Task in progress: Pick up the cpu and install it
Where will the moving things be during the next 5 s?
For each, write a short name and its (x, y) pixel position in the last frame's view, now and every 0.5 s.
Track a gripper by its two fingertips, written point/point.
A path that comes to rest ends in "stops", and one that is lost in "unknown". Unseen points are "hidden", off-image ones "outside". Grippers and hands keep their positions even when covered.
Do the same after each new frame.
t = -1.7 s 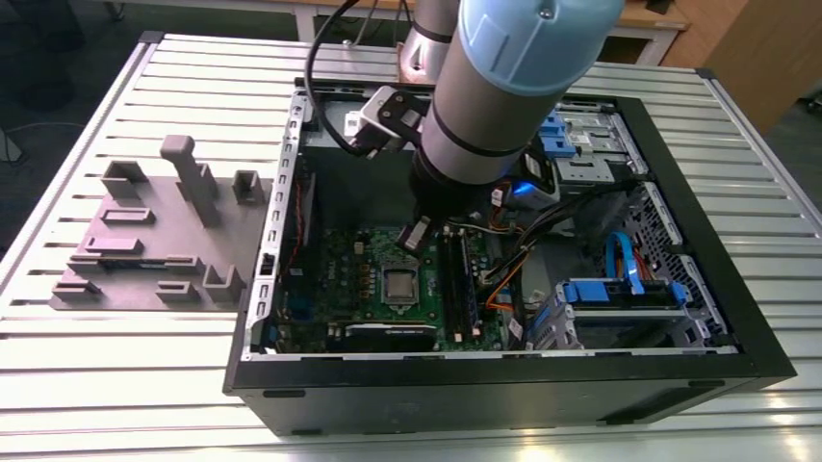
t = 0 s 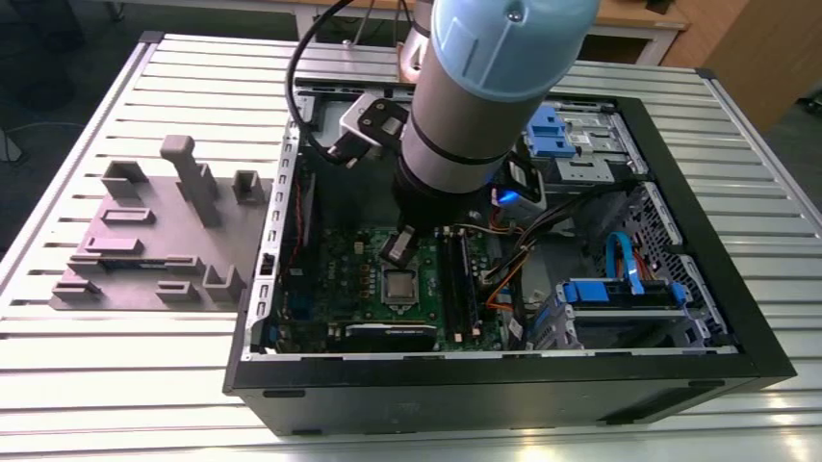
gripper: (413, 249)/(413, 249) (412, 249)/(412, 249) (412, 249)/(412, 249) (413, 249)/(413, 249) (422, 247)/(422, 247) (431, 245)/(431, 245) (439, 241)/(439, 241) (448, 235)/(448, 235) (449, 227)/(449, 227) (447, 224)/(447, 224) (443, 225)/(443, 225)

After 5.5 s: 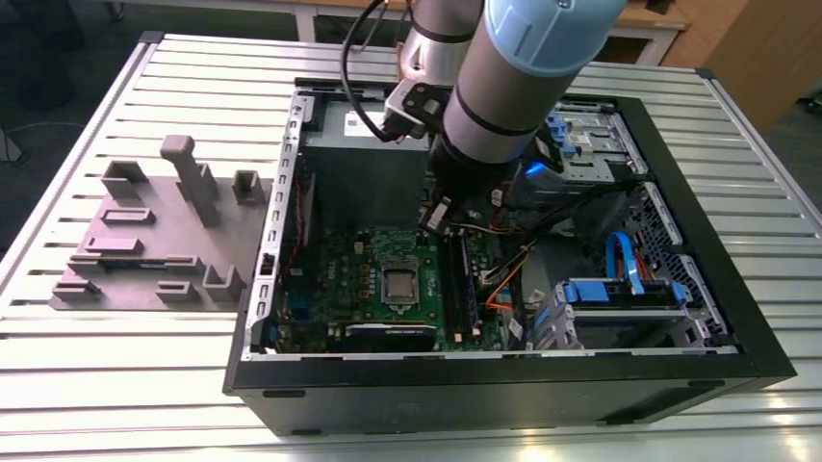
gripper: (440, 224)/(440, 224) (436, 224)/(436, 224) (434, 227)/(434, 227) (433, 234)/(433, 234) (432, 235)/(432, 235) (430, 233)/(430, 234) (430, 235)/(430, 235) stops

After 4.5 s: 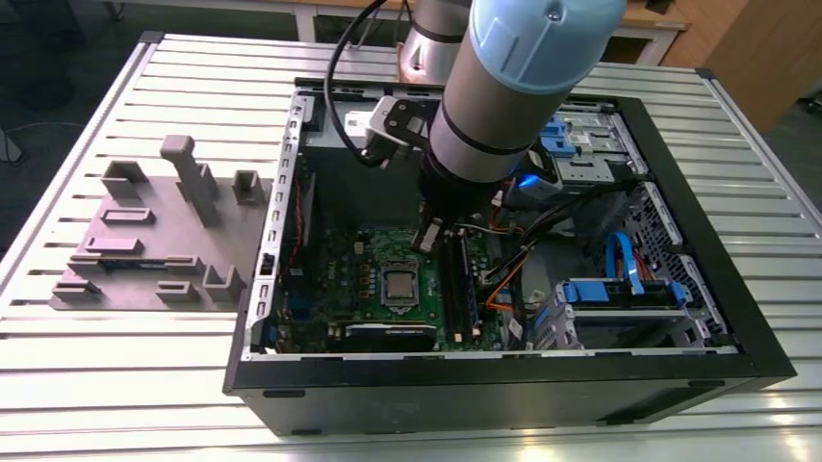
gripper: (431, 240)/(431, 240) (431, 240)/(431, 240) (431, 241)/(431, 241) (430, 242)/(430, 242) (429, 243)/(429, 243) (429, 244)/(429, 244) (429, 246)/(429, 246) (429, 249)/(428, 249) (429, 252)/(429, 252) stops

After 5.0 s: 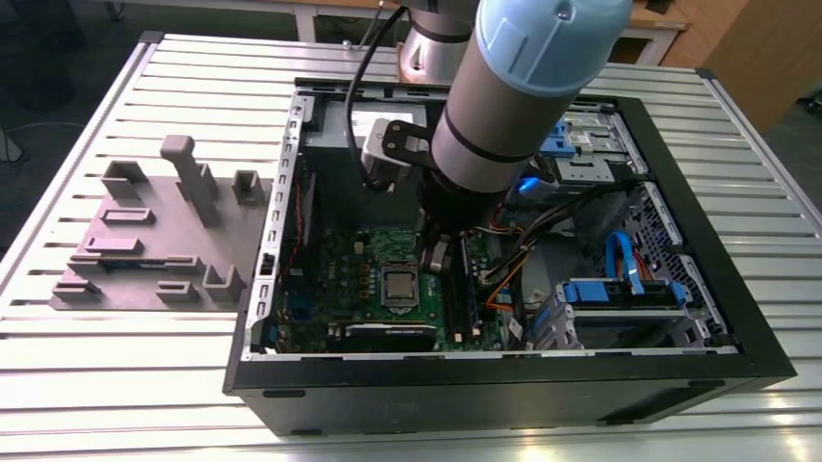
gripper: (428, 258)/(428, 259) (429, 261)/(429, 261) (429, 261)/(429, 261) (430, 261)/(430, 261) (431, 261)/(431, 261) (431, 261)/(431, 261) (431, 263)/(431, 263) (431, 268)/(431, 268) (431, 270)/(431, 270) stops

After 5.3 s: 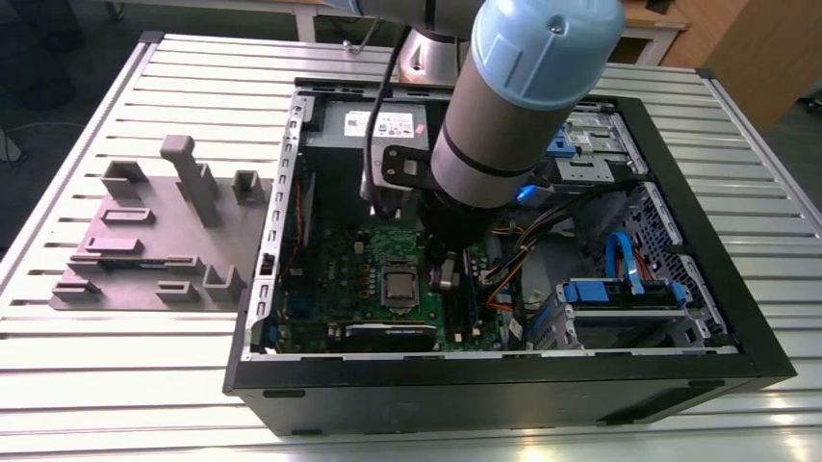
gripper: (430, 277)/(430, 277) (432, 279)/(432, 279) (432, 282)/(432, 283) (431, 287)/(431, 287) (431, 291)/(431, 291) (430, 294)/(430, 295) (429, 298)/(429, 299) stops

